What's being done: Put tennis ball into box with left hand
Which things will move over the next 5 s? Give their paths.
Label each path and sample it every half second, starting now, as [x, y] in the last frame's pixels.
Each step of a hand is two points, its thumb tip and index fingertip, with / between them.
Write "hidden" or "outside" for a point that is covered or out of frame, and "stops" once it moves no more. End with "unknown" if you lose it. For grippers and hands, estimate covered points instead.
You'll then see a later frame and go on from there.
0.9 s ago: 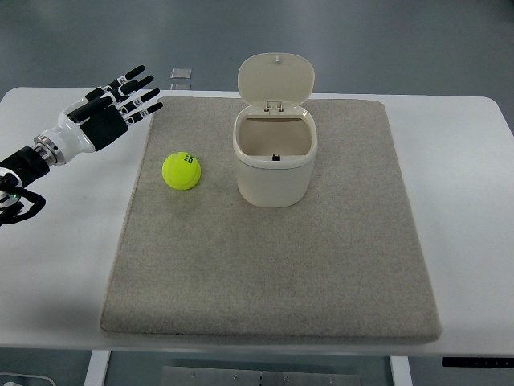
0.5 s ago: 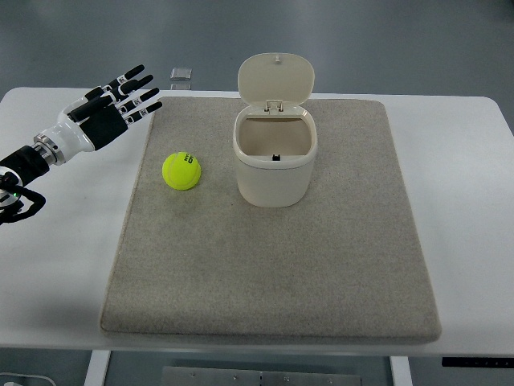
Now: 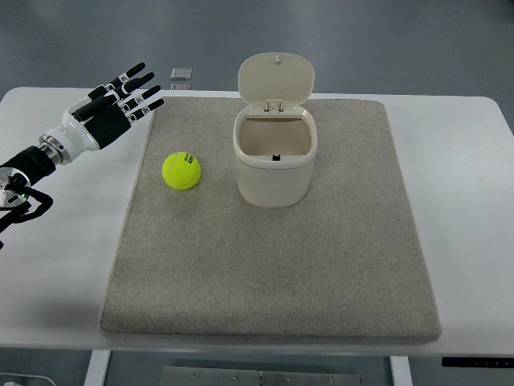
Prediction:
yellow tennis ball: [181, 171] [181, 171] [181, 171] [181, 171] [180, 165] [204, 143] [234, 118] [265, 120] [279, 149] [287, 156] [288, 156]
black and white robot hand: [141, 80]/[145, 64] [162, 138]/[164, 87] [161, 167]/[184, 114] [170, 191]/[206, 141] [177, 187]/[203, 155] [199, 167]/[229, 137] [225, 141]/[262, 115] [253, 142]/[293, 119] [255, 151]/[312, 119] [230, 148]/[281, 73] [203, 94]/[218, 10]

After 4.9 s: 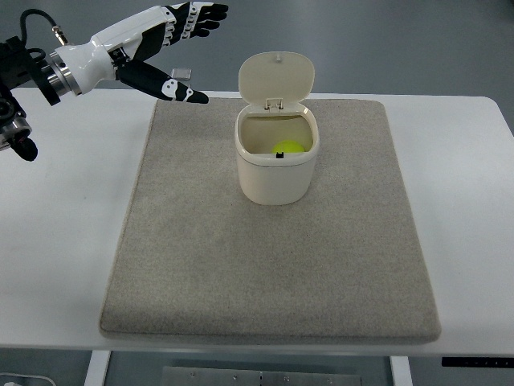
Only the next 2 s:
black and white robot hand: [208, 100]/[227, 8] [181, 70]/[179, 19] [150, 56]/[152, 25] [144, 52]/[149, 31] [148, 55]/[155, 37]

